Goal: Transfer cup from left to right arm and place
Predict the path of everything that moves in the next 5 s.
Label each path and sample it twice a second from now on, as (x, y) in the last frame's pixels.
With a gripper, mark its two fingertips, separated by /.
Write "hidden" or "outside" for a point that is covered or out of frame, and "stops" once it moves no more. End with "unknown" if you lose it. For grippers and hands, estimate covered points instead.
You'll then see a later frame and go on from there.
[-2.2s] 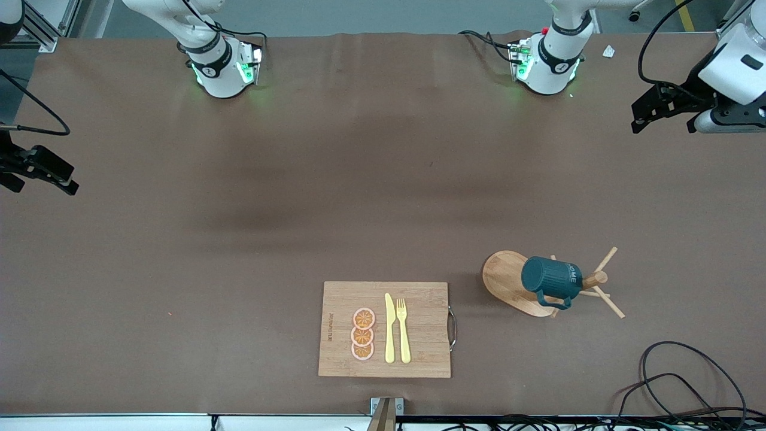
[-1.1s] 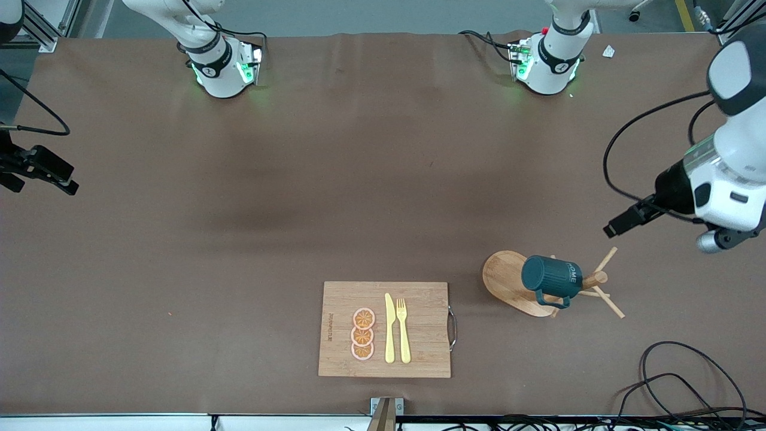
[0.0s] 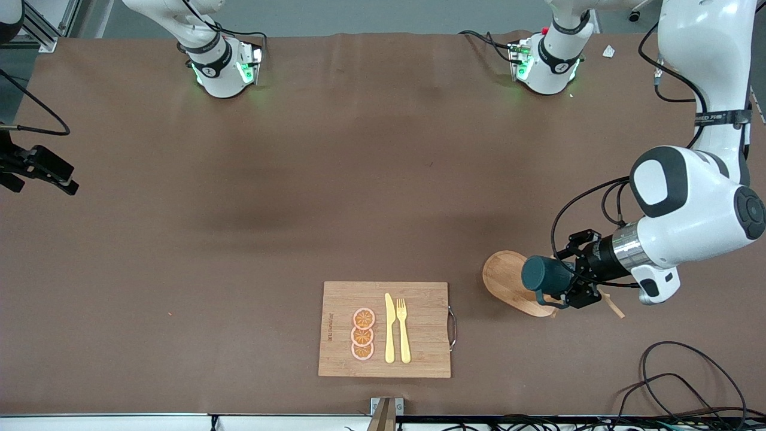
dark teal cup: (552, 279) (534, 276) (516, 273) (476, 257) (417, 233) (381, 221) (371, 224) (358, 223) stops
robot's left gripper: (555, 297)/(557, 260) (551, 298)/(553, 262) (541, 296)/(542, 264) (472, 272)/(478, 239) (404, 235)/(425, 213) (361, 216)/(390, 207) (359, 226)/(386, 219) (345, 225)/(372, 223) (343, 212)/(371, 212) (344, 193)/(373, 188) (353, 171)/(379, 157)
robot's right gripper: (23, 188)/(73, 191) (23, 188)/(73, 191) (23, 188)/(73, 190) (23, 188)/(73, 190) (22, 188)/(73, 191) (22, 188)/(72, 191) (22, 188)/(73, 191) (22, 188)/(72, 191) (20, 188)/(70, 191) (18, 190)/(67, 193) (66, 207)/(110, 209)

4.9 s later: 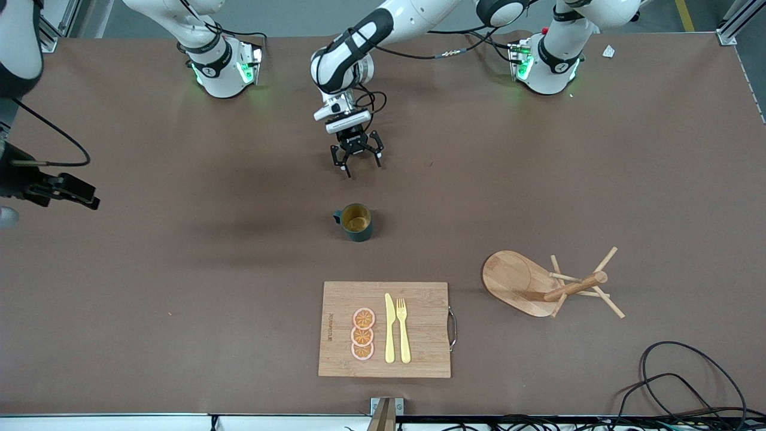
dark teal cup: (356, 223) (356, 223) (356, 223) (356, 223) (356, 223) (356, 223) (356, 223) (323, 237) (260, 257) (182, 279) (158, 287)
robot's left gripper: (352, 176)/(379, 166) (352, 163)/(377, 143) (397, 184)/(426, 157) (477, 229)/(511, 203) (518, 232)/(560, 213) (558, 203)/(606, 193) (607, 148)/(659, 148) (622, 141)/(675, 143) (625, 140)/(679, 142) (633, 138)/(688, 142) (633, 138)/(687, 143)
robot's right gripper: (51, 202)/(96, 205) (105, 215)/(143, 220) (181, 229)/(216, 240) (260, 227)/(289, 248) (330, 231)/(355, 254) (349, 221)/(374, 241) (359, 225)/(373, 235) (350, 236)/(352, 237) (270, 268)/(272, 269) (180, 289)/(182, 289) (164, 290)/(168, 291)

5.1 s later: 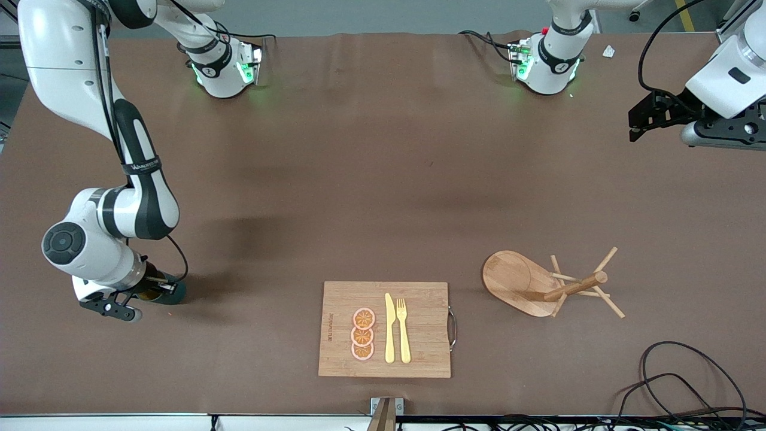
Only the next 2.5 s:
robot's right gripper: (162, 290)/(169, 292) (127, 284)/(160, 290) (60, 257)/(102, 263) (27, 202)/(75, 208) (23, 175)/(72, 180) (34, 167)/(81, 172)

